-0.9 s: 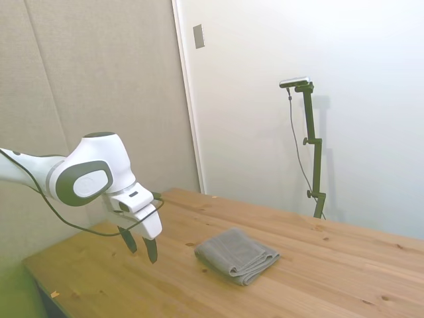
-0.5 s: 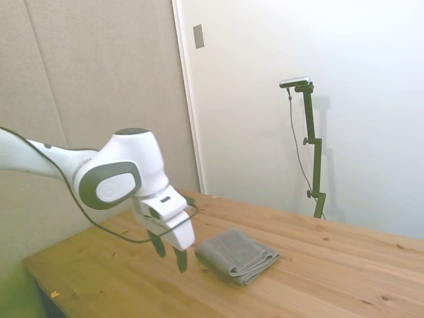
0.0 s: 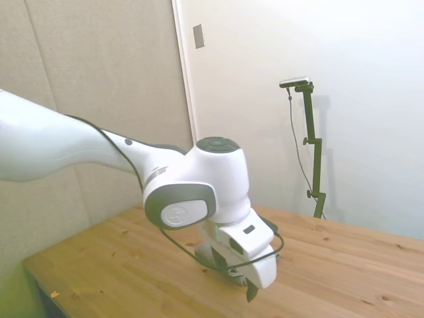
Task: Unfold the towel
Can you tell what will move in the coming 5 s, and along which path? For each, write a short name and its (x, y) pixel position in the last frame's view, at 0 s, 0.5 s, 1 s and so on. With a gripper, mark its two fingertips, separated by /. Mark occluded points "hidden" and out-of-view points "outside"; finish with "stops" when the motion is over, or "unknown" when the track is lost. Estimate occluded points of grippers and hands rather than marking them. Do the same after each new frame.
gray towel: (237, 256) (237, 256) (237, 256) (237, 256) (237, 256) (237, 256) (237, 255) (232, 246) (225, 239) (220, 242) (220, 245)
gripper: (250, 298)/(226, 274) (264, 280)/(240, 257) (240, 273)/(218, 250) (238, 282)/(217, 258) (238, 281)/(217, 258) (233, 275)/(221, 262) (226, 252)/(222, 249) (207, 210)/(207, 210) (194, 196)/(193, 196) (178, 205)/(178, 205) (183, 208)/(175, 206)

